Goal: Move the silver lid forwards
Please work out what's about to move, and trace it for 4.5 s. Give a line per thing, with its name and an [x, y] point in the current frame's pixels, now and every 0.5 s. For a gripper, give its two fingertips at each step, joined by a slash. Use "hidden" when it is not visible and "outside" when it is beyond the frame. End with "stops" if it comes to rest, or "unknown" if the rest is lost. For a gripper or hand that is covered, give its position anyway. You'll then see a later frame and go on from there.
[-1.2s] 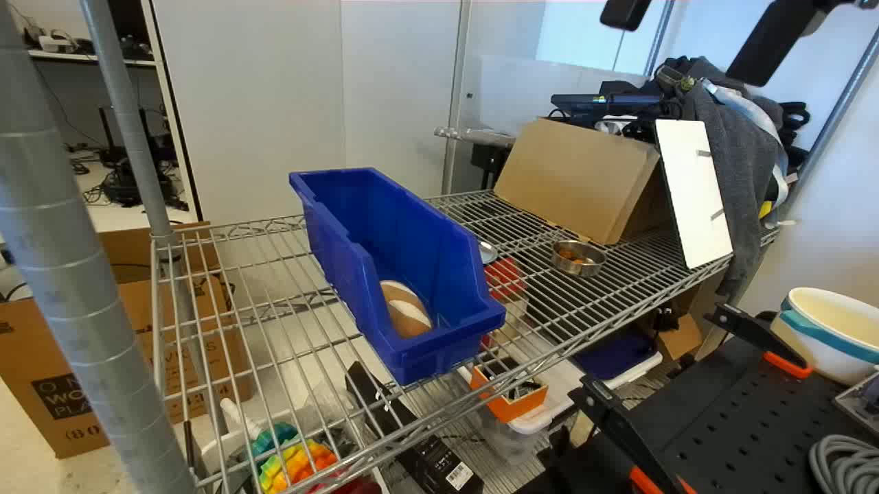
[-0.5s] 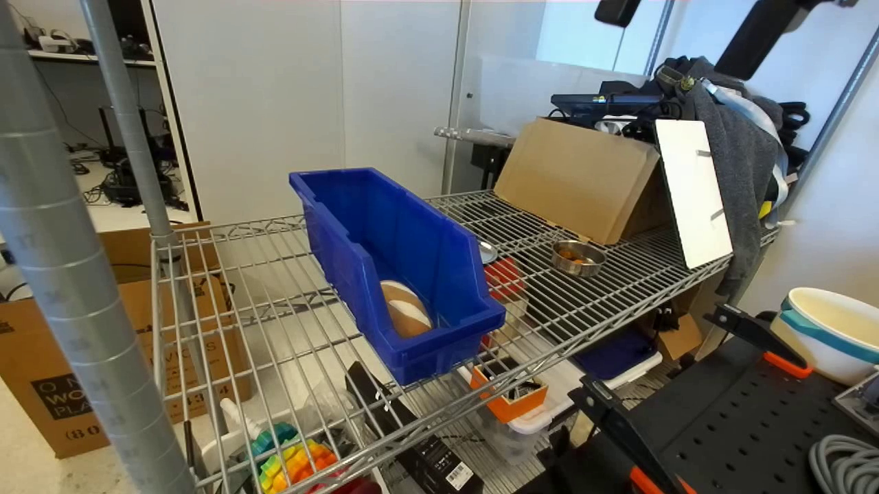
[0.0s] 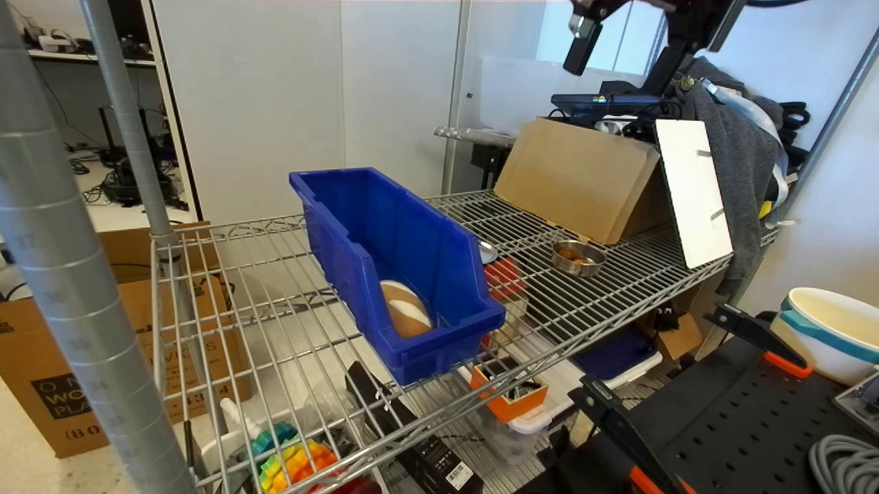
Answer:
silver lid: [472, 252] [472, 252] [472, 252] [472, 252] [472, 252] [472, 252] [473, 250] [476, 248] [501, 267] [521, 281]
black robot gripper: [573, 71]/[650, 95] [535, 134]/[597, 142] [499, 191]/[552, 188] [470, 221]/[520, 217] [457, 234]/[503, 230] [455, 242]/[494, 240] [460, 244]/[485, 242] [467, 247]/[480, 244] [494, 264]/[506, 260] [515, 277]/[527, 273]

